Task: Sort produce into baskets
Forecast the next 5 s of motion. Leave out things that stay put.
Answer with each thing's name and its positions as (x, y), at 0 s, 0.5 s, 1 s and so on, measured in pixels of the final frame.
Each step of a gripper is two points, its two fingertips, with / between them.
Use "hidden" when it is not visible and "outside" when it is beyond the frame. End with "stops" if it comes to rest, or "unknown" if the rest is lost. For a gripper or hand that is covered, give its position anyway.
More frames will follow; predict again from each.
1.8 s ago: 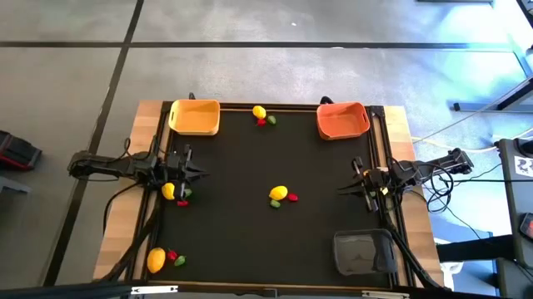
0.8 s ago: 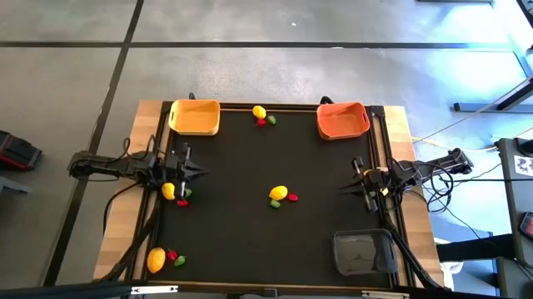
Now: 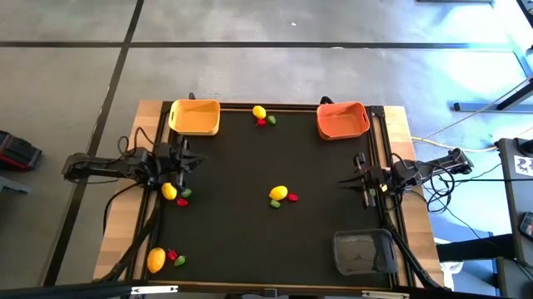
yellow lemon: (278, 193) (278, 193) (278, 193) (278, 193) (278, 193) (278, 193) (278, 191) (279, 190) (279, 189) (267, 165) (240, 127)
left gripper: (207, 156)/(207, 158) (228, 153)/(228, 155) (248, 153)/(248, 154) (264, 156)/(265, 163) (275, 166)/(276, 180) (279, 183)/(277, 198) (279, 184)/(277, 198) (280, 183)/(277, 197) (280, 183)/(277, 195) (267, 159)/(267, 171) (236, 121)/(242, 132)
right gripper: (337, 182)/(338, 188) (336, 175)/(337, 180) (337, 170)/(336, 175) (339, 167)/(338, 172) (340, 165)/(339, 170) stops

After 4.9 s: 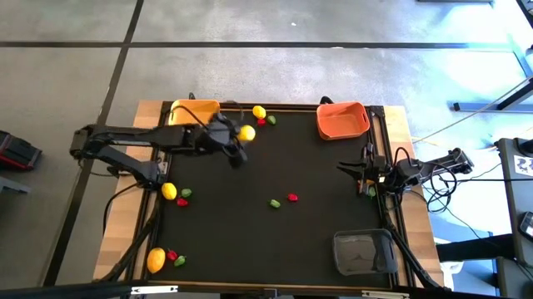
yellow lemon: (245, 134) (218, 100) (213, 106) (208, 113) stops
left gripper: (242, 128)/(247, 139) (213, 96)/(222, 105) (208, 102)/(218, 111) (203, 109)/(213, 117) (201, 110)/(213, 121) (200, 109)/(214, 121) (205, 106)/(219, 118) (218, 109)/(230, 122) (249, 141)/(253, 156) (268, 170)/(265, 185) (276, 193)/(271, 206)

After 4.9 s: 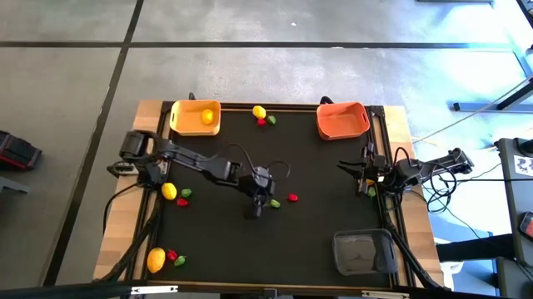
small green pepper: (275, 203) (275, 203) (275, 203) (278, 199) (283, 189) (292, 176) (298, 169) (299, 169) (299, 172) (300, 174) (303, 165)
left gripper: (276, 191)/(271, 205) (277, 198)/(272, 209) (277, 200)/(274, 206) (279, 196)/(276, 202) (284, 186)/(282, 191) (293, 173)/(292, 179) (299, 167)/(298, 172) (299, 167)/(299, 173) (299, 169)/(298, 175) (298, 172)/(297, 178) (289, 168)/(286, 178)
right gripper: (338, 161)/(336, 165) (338, 161)/(336, 165) (338, 162)/(336, 167) (337, 164)/(335, 169) (334, 168)/(332, 173) (327, 172)/(325, 178) (315, 171)/(311, 182) (307, 170)/(303, 182) (303, 170)/(299, 180) (299, 171)/(296, 179) (303, 163)/(300, 169)

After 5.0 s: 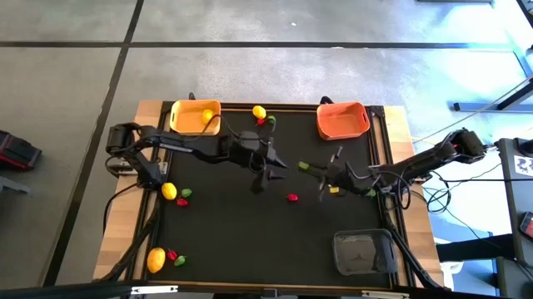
small green pepper: (303, 165) (314, 129) (325, 122) hidden hidden hidden hidden (325, 128) stops
right gripper: (303, 163)/(300, 169) (316, 126)/(311, 132) (328, 120)/(322, 125) (329, 124)/(323, 128) (331, 122)/(321, 130) (331, 120)/(321, 128) (310, 138)/(305, 147) (300, 159)/(297, 170) (295, 174)/(294, 185) (293, 184)/(293, 194) (292, 192)/(293, 200)

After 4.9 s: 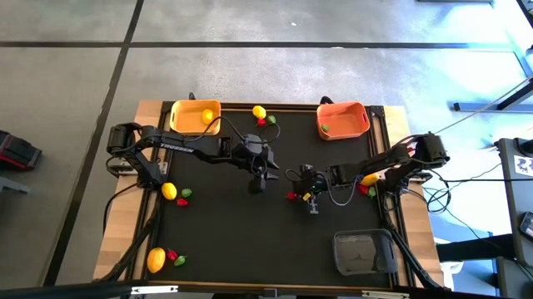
small red pepper: (291, 196) (295, 194) (311, 195) (332, 214) (351, 231) (366, 245) (370, 248) stops
right gripper: (291, 192)/(292, 200) (295, 191)/(296, 198) (310, 192)/(312, 198) (330, 210)/(334, 216) (348, 228)/(354, 233) (364, 243)/(370, 247) (366, 245)/(374, 249) (363, 243)/(375, 250) (358, 236)/(369, 245) (348, 213)/(359, 222) (347, 195)/(356, 205)

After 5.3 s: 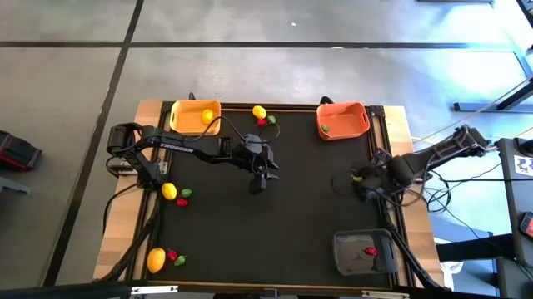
large orange-yellow lemon: hidden hidden (368, 178) (368, 178) (368, 177) hidden (316, 164) (307, 162) (291, 160) (284, 163) (281, 164)
left gripper: (279, 168)/(278, 178) (279, 168)/(278, 178) (279, 168)/(278, 178) (279, 168)/(278, 178) (279, 168)/(278, 178) (278, 168)/(277, 178) (275, 167)/(274, 178) (274, 165)/(273, 179) (275, 164)/(275, 179) (282, 156)/(279, 173) (284, 158)/(281, 173)
right gripper: (355, 189)/(362, 199) (362, 180)/(366, 193) (366, 173)/(368, 189) (367, 170)/(370, 187) (367, 169)/(370, 185) (354, 165)/(357, 179) (328, 160)/(328, 173) (308, 157)/(306, 170) (295, 155)/(291, 169) (287, 156)/(283, 172) (284, 158)/(280, 174)

